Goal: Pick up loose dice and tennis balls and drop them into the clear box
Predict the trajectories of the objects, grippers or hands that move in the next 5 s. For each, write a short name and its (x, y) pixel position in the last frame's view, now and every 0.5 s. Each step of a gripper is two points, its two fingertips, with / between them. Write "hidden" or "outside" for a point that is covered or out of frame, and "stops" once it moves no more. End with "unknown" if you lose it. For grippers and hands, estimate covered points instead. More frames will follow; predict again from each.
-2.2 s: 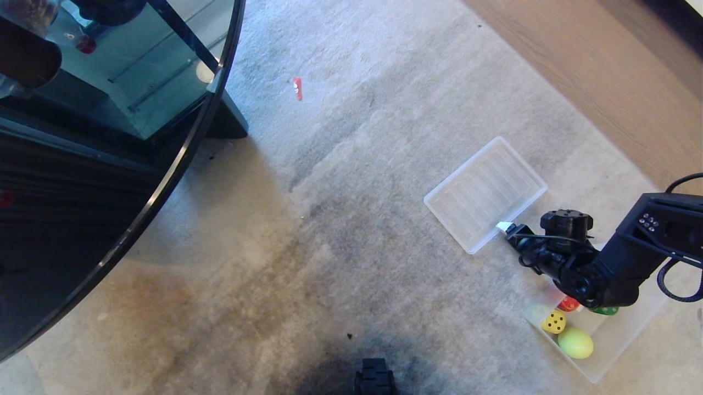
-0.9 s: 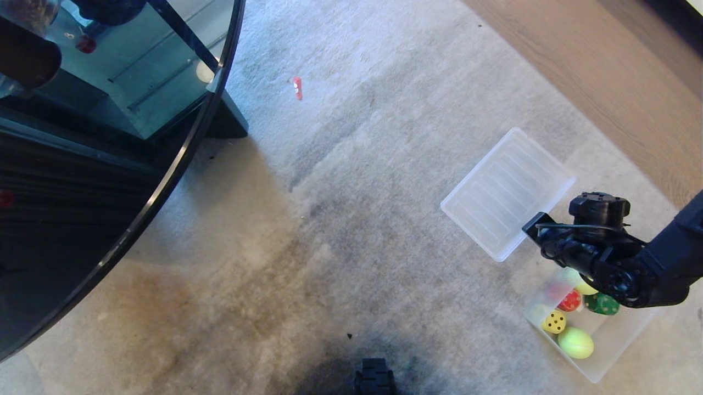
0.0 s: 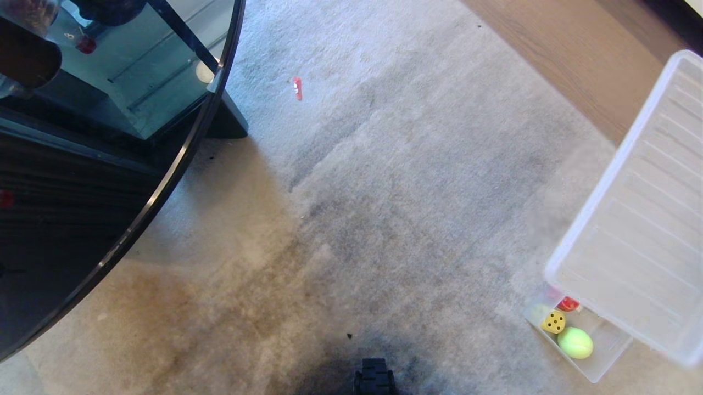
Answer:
translucent plastic box lid: (687, 210) (701, 342) (687, 390) (690, 390) (691, 390) (690, 390) (689, 390) (690, 390) (690, 357) (604, 277) (527, 225)
robot's right gripper: outside outside outside outside outside outside outside outside outside (660, 305)/(661, 305) (559, 254)/(560, 255)

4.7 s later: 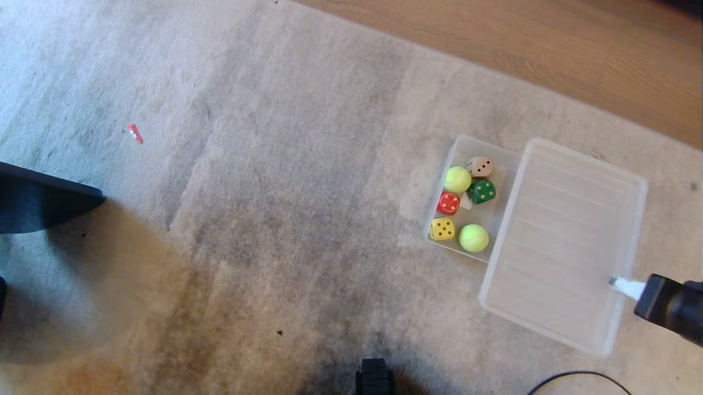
translucent plastic box lid: (565, 246) (508, 215) (507, 202) (499, 199) (494, 200) (488, 203) stops
robot's right gripper: (617, 280)/(619, 281) (544, 243)/(545, 243) (539, 231)/(540, 231) (530, 227)/(531, 227) (523, 229)/(524, 229) (517, 228)/(526, 232) (507, 222)/(533, 231) (508, 214)/(540, 226) (530, 215)/(549, 223) (562, 223)/(563, 224) (543, 213)/(544, 213)

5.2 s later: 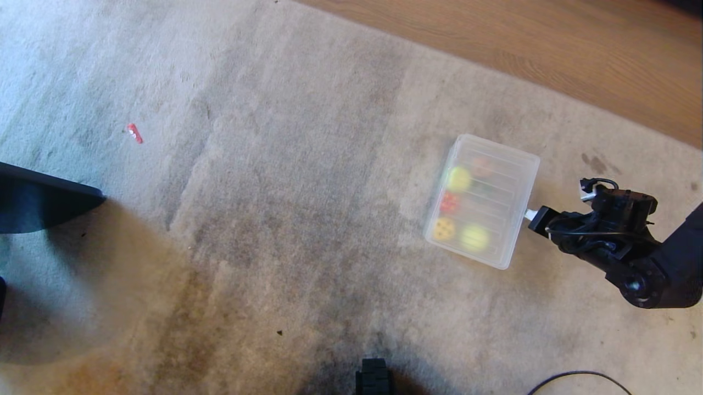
translucent plastic box lid: (482, 202) (481, 201) (480, 200) (479, 200) (479, 200) (479, 200) (479, 200) (475, 205) (465, 219) (458, 233) (452, 248)
robot's right gripper: (530, 213)/(530, 214) (523, 216)/(524, 216) (545, 217)/(545, 218) (614, 213)/(615, 214) outside outside outside outside stops

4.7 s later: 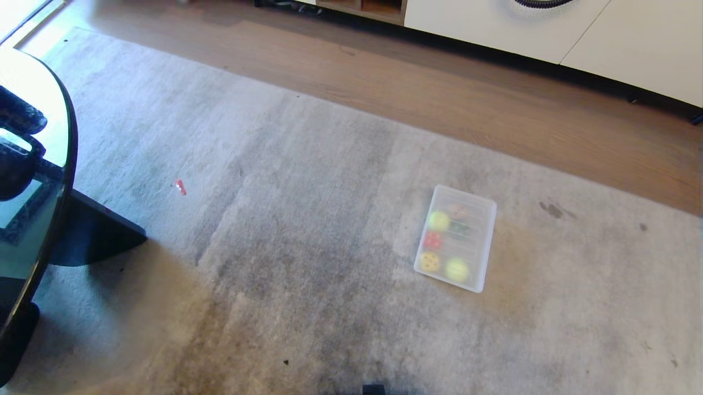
translucent plastic box lid: (456, 238) (451, 252) (446, 267) (443, 282) (441, 296) (440, 306) (458, 315) (515, 343) (588, 376) (652, 394) hidden

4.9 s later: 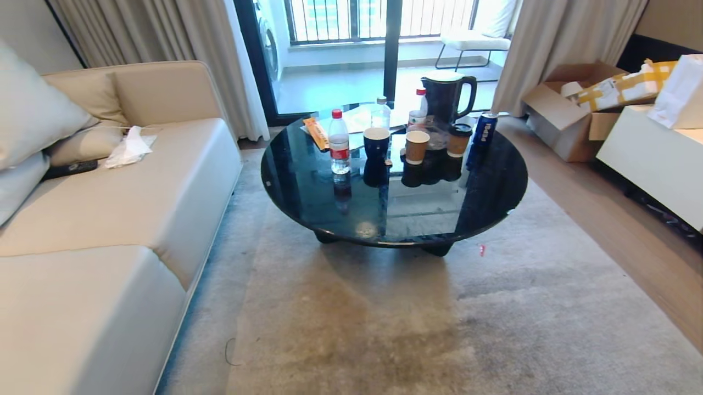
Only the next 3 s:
translucent plastic box lid: hidden hidden hidden hidden hidden (637, 371) (616, 341)

